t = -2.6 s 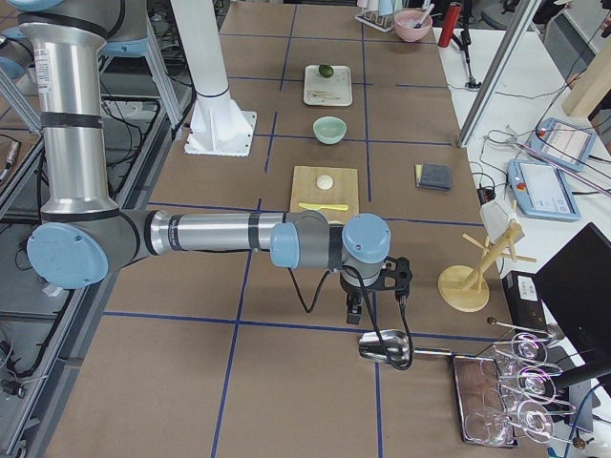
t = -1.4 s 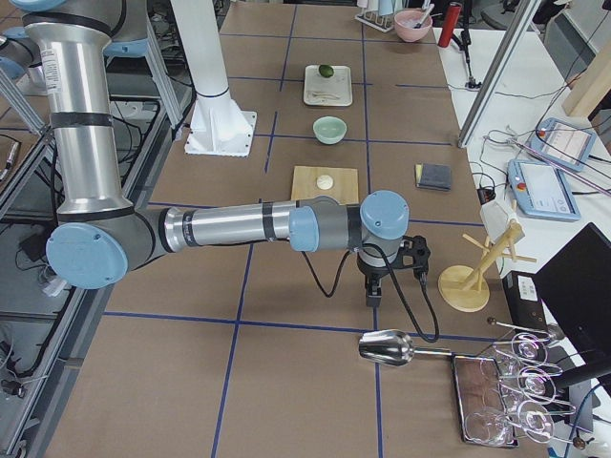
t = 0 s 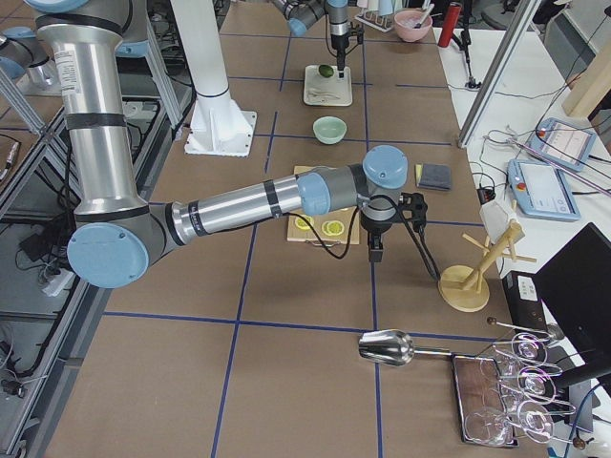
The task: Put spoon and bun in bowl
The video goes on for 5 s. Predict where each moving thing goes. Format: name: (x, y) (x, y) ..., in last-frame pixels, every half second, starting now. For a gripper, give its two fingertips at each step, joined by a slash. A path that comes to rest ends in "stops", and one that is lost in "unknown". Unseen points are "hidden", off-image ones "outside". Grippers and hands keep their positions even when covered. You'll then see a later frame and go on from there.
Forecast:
white spoon: (323, 94) (323, 94) (323, 94) (323, 94) (323, 93) (325, 90) (327, 87) (331, 86) (336, 89) (340, 93) (337, 98)
robot's left gripper: (341, 69)/(340, 78) (333, 82)/(332, 91) (332, 89)/(331, 98) (331, 92)/(330, 99) (331, 93)/(330, 99) (331, 94)/(331, 96) (330, 86)/(330, 88) (340, 85)/(340, 87) (345, 88)/(346, 89) (346, 92)/(347, 93) (343, 97)/(345, 98)
robot's right gripper: (371, 226)/(372, 256) (365, 199)/(364, 227) (361, 185)/(360, 213) (361, 181)/(359, 207) (360, 180)/(358, 206) (360, 180)/(358, 206) (358, 173)/(355, 198) (342, 161)/(340, 183) (326, 162)/(324, 181) (325, 162)/(324, 180) (327, 168)/(326, 186)

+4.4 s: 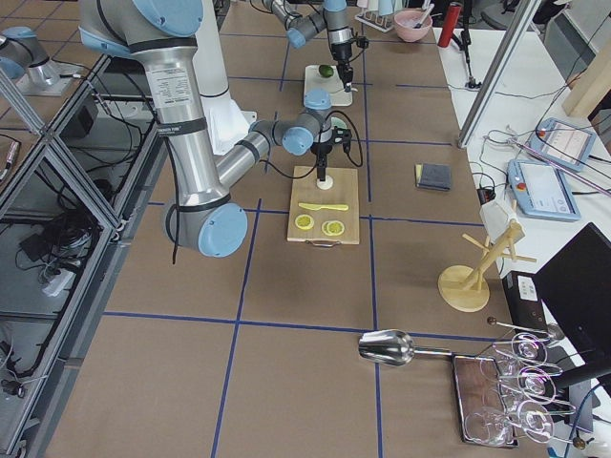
white spoon: (341, 92) (337, 97) (337, 99) (339, 105) (342, 113) hidden hidden (339, 127) stops
round white bun: (325, 181) (325, 181) (325, 181) (325, 179) (326, 177) (329, 169) (332, 158) (333, 138) (333, 126) stops
robot's left gripper: (346, 91)/(348, 92) (343, 96)/(345, 97) (343, 98)/(345, 99) (345, 102)/(347, 103) (349, 113)/(351, 113) (345, 110)/(351, 111) (341, 96)/(349, 99) (349, 75)/(353, 82) (360, 57)/(361, 66) (366, 44)/(365, 55) (368, 34)/(366, 47)
robot's right gripper: (323, 162)/(322, 181) (327, 167)/(325, 185) (326, 171)/(325, 187) (324, 179)/(324, 183) (326, 175)/(326, 178) (328, 172)/(328, 173) (332, 154)/(332, 156) (334, 132)/(334, 134) (331, 122)/(331, 124) (332, 116)/(332, 119) (332, 106)/(332, 121)

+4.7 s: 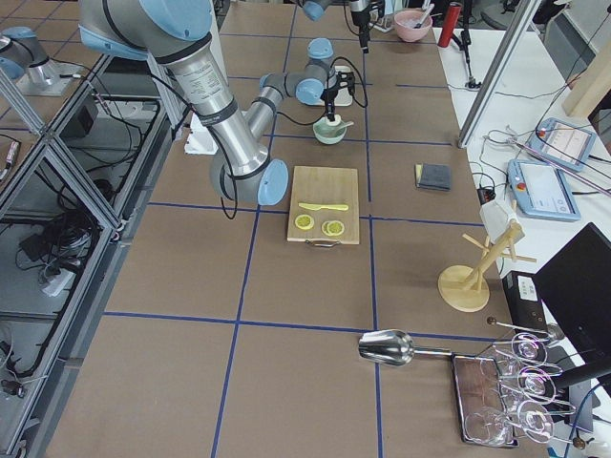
round white bun: (333, 120) (332, 125) (331, 130) (330, 135) hidden hidden (330, 135) stops
robot's left gripper: (366, 41)/(365, 53) (370, 29)/(367, 42) (371, 18)/(367, 31) (361, 7)/(356, 17) (354, 1)/(349, 10) outside/(347, 8) (344, 1)/(340, 8) outside/(333, 6) outside/(334, 2) stops
robot's right gripper: (332, 113)/(332, 120) (332, 103)/(332, 120) (334, 101)/(335, 119) (345, 114)/(346, 133) (348, 138)/(352, 157) (350, 191)/(357, 216) (342, 248)/(349, 279) (346, 266)/(353, 299) (343, 277)/(347, 313) (342, 283)/(344, 319) (343, 286)/(345, 322)

